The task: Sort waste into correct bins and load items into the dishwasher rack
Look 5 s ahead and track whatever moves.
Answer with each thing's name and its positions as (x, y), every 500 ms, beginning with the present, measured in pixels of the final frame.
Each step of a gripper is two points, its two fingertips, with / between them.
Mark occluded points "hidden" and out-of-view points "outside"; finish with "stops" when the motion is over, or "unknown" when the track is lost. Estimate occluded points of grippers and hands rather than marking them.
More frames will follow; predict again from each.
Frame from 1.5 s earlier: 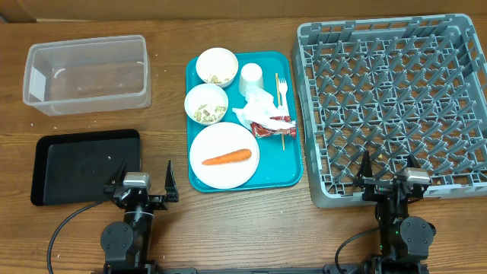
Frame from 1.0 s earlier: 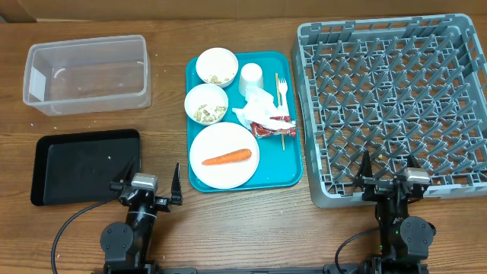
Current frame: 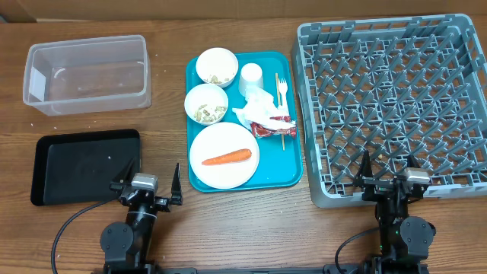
robot's left gripper: (136, 158)/(178, 165) (137, 158)/(178, 165) (171, 160)/(202, 177) (170, 161)/(203, 179) (182, 147)/(214, 154) (197, 127)/(231, 140) (219, 140)/(239, 167) (217, 147)/(235, 174) (221, 146)/(233, 166) (226, 153)/(233, 165) (226, 156)/(230, 163)

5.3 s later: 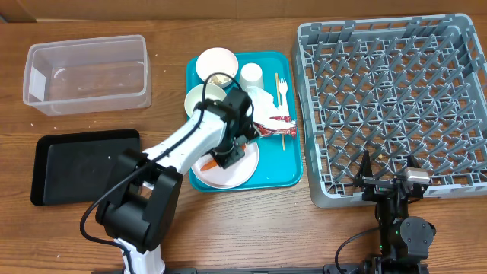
orange carrot: (224, 158) (167, 137) (110, 116) (70, 135) (75, 165) (80, 171) (86, 177) stops
robot's left gripper: (223, 155)/(228, 162) (196, 113)/(204, 116) (108, 116)/(115, 113) (70, 137)/(75, 130) (77, 169)/(80, 161) (75, 184)/(84, 148) (77, 154)/(91, 119) (150, 97)/(183, 81) (208, 99)/(238, 102) (210, 109)/(228, 111) (216, 110)/(216, 110)

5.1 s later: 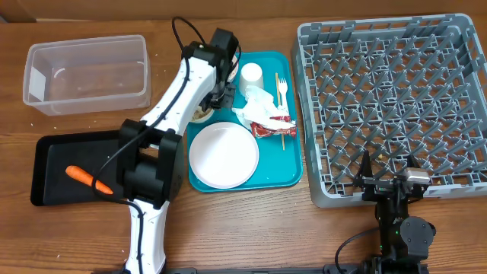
white bowl: (197, 102) (185, 95) (135, 98) (113, 132) (113, 153) (102, 154) (92, 153) (87, 150) (87, 149) (84, 146) (89, 147)
rice and food scraps: (199, 111) (187, 104) (134, 109) (110, 136) (110, 158) (106, 169) (103, 175) (103, 175) (102, 174) stops
robot's left gripper: (216, 106)/(216, 106) (214, 96)/(214, 96) (159, 89)/(159, 89) (131, 115)/(131, 115) (119, 138)/(119, 138) (102, 146)/(101, 146) (79, 147)/(79, 147) (77, 145)/(77, 145) (77, 145)/(77, 145) (78, 144)/(78, 144) (75, 142)/(75, 141)

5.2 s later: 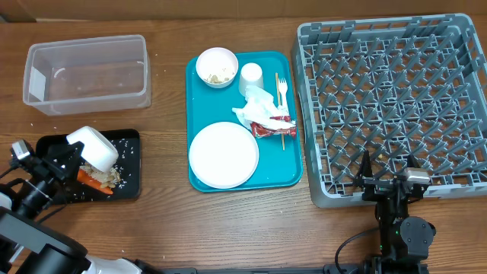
white bowl: (93, 148) (95, 131) (144, 95) (183, 75) (194, 88) (204, 102) stops
robot's left gripper: (82, 143)/(81, 143) (87, 129)/(87, 129) (138, 82)/(139, 82) (215, 76)/(217, 76) (222, 90)/(223, 90) (219, 99)/(238, 100) (221, 58)/(246, 67) (219, 65)/(240, 79) (219, 70)/(239, 85) (221, 73)/(232, 82) (225, 77)/(228, 79)

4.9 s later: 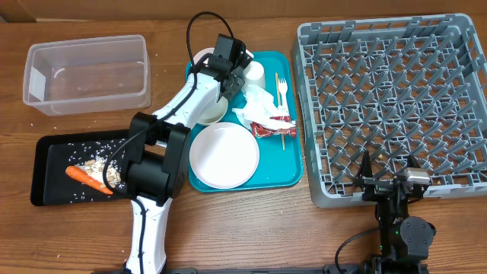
pale pink bowl: (212, 67) (204, 60) (181, 57) (148, 100) (115, 142) (97, 150) (94, 148) (91, 146) (100, 147) (112, 153) (112, 154)
rice and food scraps: hidden hidden hidden hidden (101, 160) (97, 169) (99, 170) (100, 171) (102, 172) stops
robot's left gripper: (224, 77)/(228, 80) (228, 68)/(228, 68) (196, 61)/(197, 61) (124, 96)/(125, 96) (113, 127)/(114, 127) (89, 143)/(89, 142) (81, 138)/(80, 138) (80, 138)/(79, 137) (89, 131)/(88, 131) (132, 117)/(131, 115) (135, 122)/(149, 115)

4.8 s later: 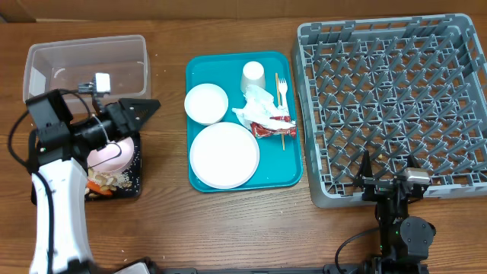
pale pink bowl: (112, 154) (112, 154) (112, 154) (112, 154) (111, 154) (111, 154) (110, 155) (110, 159) (109, 164) (132, 139) (171, 94)
robot's left gripper: (154, 107)/(158, 103) (114, 141)/(131, 133) (114, 158)/(129, 152) (123, 153)/(140, 148) (122, 157)/(140, 152) (122, 156)/(139, 151) (123, 155)/(139, 151) (123, 159)/(137, 155) (130, 157)/(130, 157) (127, 147)/(127, 147) (153, 103)/(153, 103)

